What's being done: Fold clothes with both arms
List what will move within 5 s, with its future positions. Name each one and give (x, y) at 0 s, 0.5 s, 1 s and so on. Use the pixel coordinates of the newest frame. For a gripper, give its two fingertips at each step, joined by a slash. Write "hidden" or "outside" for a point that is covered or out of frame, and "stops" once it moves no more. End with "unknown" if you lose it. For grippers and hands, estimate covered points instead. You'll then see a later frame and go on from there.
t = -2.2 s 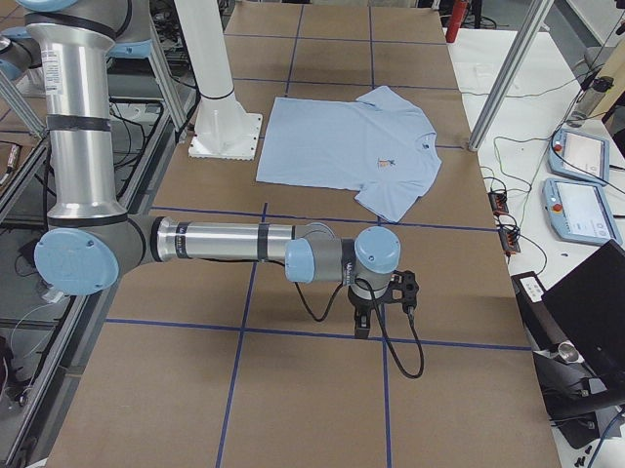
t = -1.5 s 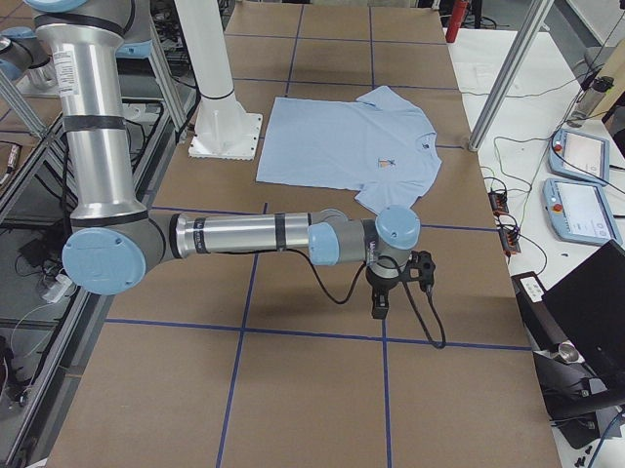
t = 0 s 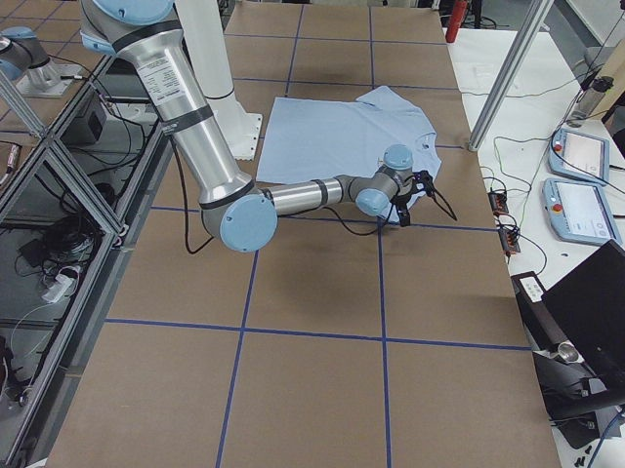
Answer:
robot's left gripper: outside/(385, 8) outside/(385, 7) outside/(385, 7) (391, 1)/(384, 8) (391, 1)/(383, 9) (391, 1)/(384, 8) (393, 0)/(385, 8) (399, 8)/(394, 15) (395, 37)/(395, 43) (386, 65)/(389, 72) (386, 76)/(390, 85)
robot's right gripper: (396, 204)/(403, 225) (392, 208)/(398, 227) (394, 215)/(396, 221) (397, 208)/(397, 208) (391, 181)/(391, 181) (407, 157)/(407, 157) (411, 151)/(412, 157) (406, 139)/(409, 155) (400, 137)/(400, 155) (400, 146)/(401, 165) (399, 149)/(401, 168)

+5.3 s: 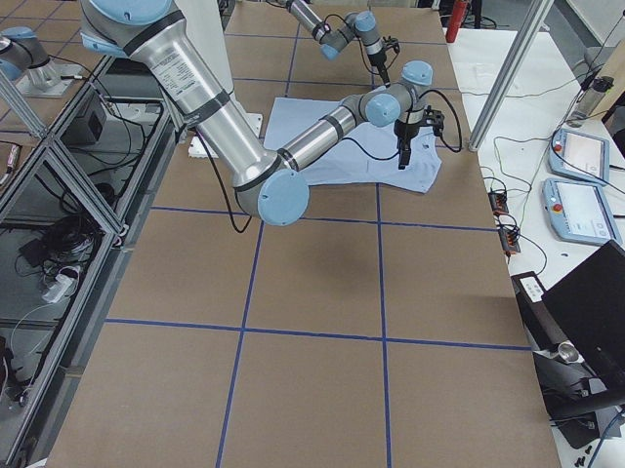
robot's left gripper: (384, 80)/(388, 90) (384, 83)/(387, 91) (383, 85)/(385, 92) (383, 87)/(385, 92) (384, 88)/(384, 88) (388, 96)/(388, 96) (396, 124)/(397, 124) (390, 128)/(393, 135) (380, 111)/(384, 120) (358, 82)/(357, 91) (345, 65)/(342, 73)
robot's right gripper: (399, 150)/(401, 169) (399, 150)/(401, 169) (399, 150)/(401, 169) (399, 150)/(401, 169) (400, 150)/(401, 169) (399, 151)/(401, 170) (399, 152)/(401, 171) (397, 154)/(399, 173) (387, 156)/(387, 175) (343, 154)/(341, 173) (300, 153)/(294, 171)

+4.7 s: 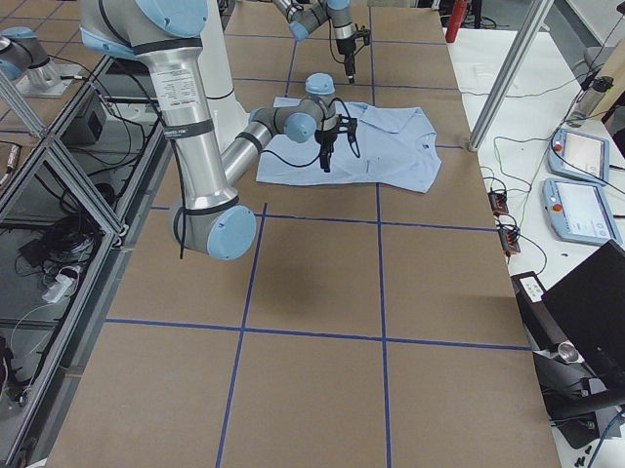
robot's left gripper: (352, 75)/(351, 83) (344, 64)/(342, 72) stops
robot's right gripper: (328, 153)/(324, 171) (291, 154)/(285, 172) (279, 160)/(273, 177) (274, 168)/(268, 185) (271, 174)/(267, 185) (269, 179)/(269, 179) (268, 179)/(268, 179) (268, 173)/(264, 183) (267, 169)/(261, 186) (265, 170)/(259, 186) (263, 178)/(261, 183)

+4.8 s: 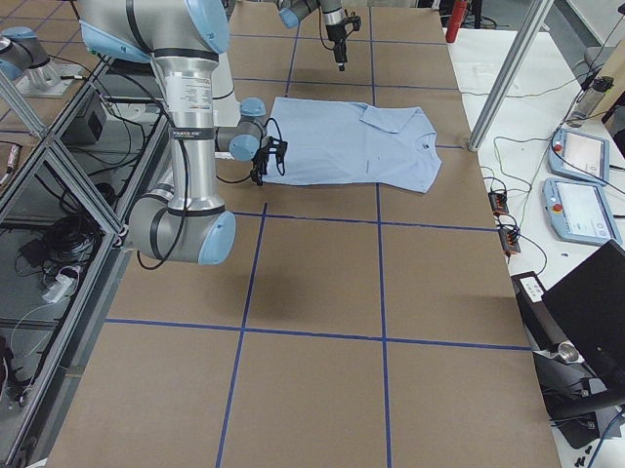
robot's left gripper: (345, 65)/(342, 73) (345, 65)/(342, 73) (344, 66)/(342, 73) (312, 85)/(314, 92) (280, 95)/(283, 106) (277, 96)/(280, 107) (277, 96)/(280, 107) (277, 98)/(280, 108) stops
robot's right gripper: (264, 174)/(260, 185) (262, 180)/(261, 180) (263, 174)/(263, 174) (272, 163)/(272, 164) (276, 160)/(275, 161) (278, 155)/(278, 156) stops

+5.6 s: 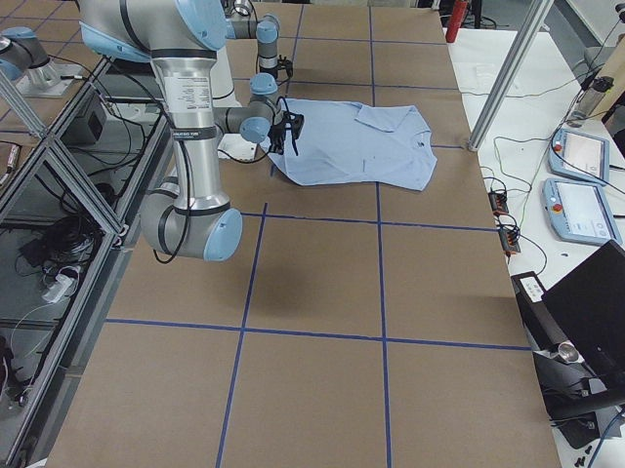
light blue t-shirt: (347, 142) (339, 139) (332, 136) (324, 134) (326, 134) (338, 134) (348, 135) (356, 135) stops
robot's left gripper: (270, 105)/(270, 105) (269, 98)/(269, 98) (257, 86)/(257, 86) (244, 76)/(243, 77) (253, 74)/(253, 74) (284, 68)/(284, 68) (314, 73)/(314, 73) (341, 73)/(341, 73) (357, 87)/(357, 88) (368, 95)/(368, 95) (374, 92)/(375, 93)
robot's right gripper: (282, 153)/(282, 154) (282, 151)/(282, 151) (264, 147)/(264, 148) (241, 142)/(241, 143) (257, 144)/(257, 145) (305, 146)/(304, 147) (355, 142)/(355, 143) (386, 146)/(386, 147) (402, 155)/(402, 155) (404, 161)/(404, 161) (406, 160)/(406, 161)

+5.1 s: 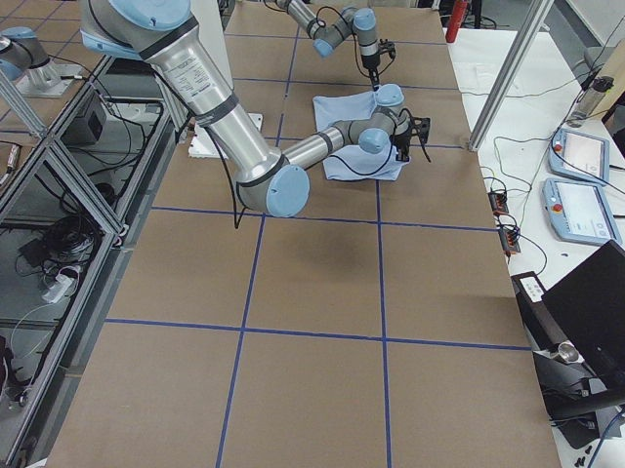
light blue t-shirt: (359, 137) (359, 137) (359, 137) (360, 138) (360, 138) (360, 138) (360, 138) (360, 138) (346, 148) (330, 158) (314, 168)
robot's left gripper: (375, 92)/(375, 92) (377, 91)/(377, 91) (379, 92)/(379, 92) (377, 88)/(380, 95) (377, 82)/(380, 93) stops
robot's right gripper: (407, 160)/(406, 161) (408, 160)/(408, 161) (406, 158)/(406, 159) (404, 153)/(403, 164) (386, 146)/(384, 167) (348, 161)/(344, 181) (338, 165)/(336, 183) (337, 170)/(336, 179) (335, 175)/(335, 175) (311, 186)/(311, 186) (257, 187)/(257, 187)

